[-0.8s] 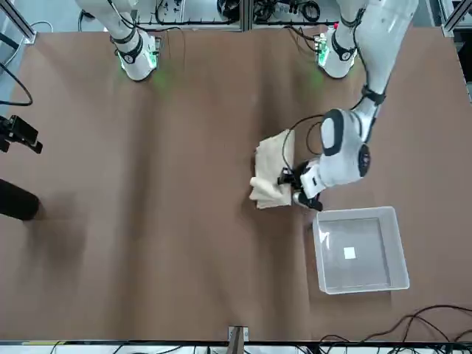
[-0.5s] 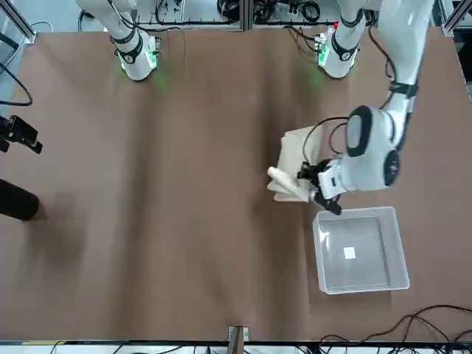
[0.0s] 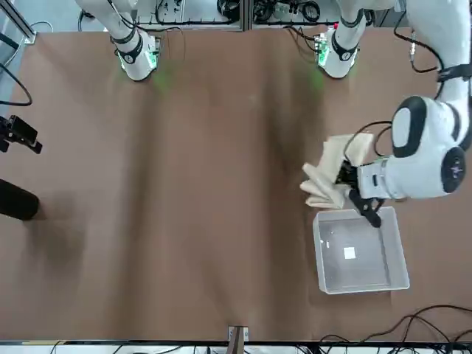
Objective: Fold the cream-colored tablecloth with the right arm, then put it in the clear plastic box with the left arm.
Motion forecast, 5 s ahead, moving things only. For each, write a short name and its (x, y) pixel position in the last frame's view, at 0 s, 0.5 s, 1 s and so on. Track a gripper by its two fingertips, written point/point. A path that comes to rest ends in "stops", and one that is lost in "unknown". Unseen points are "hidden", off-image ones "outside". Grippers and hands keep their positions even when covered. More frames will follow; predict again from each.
cream-colored tablecloth: (336, 170) (372, 194) (368, 204) (363, 216) (359, 224) (356, 235) (356, 247) (358, 257) stops
right gripper: (337, 178)/(339, 183) (372, 193)/(372, 198) (364, 208)/(365, 212) (356, 221)/(358, 224) (353, 229)/(355, 233) (350, 239)/(352, 243) (352, 245)/(364, 254) (359, 240)/(384, 256) (373, 205)/(401, 216) (388, 171)/(418, 175) (396, 150)/(428, 151)

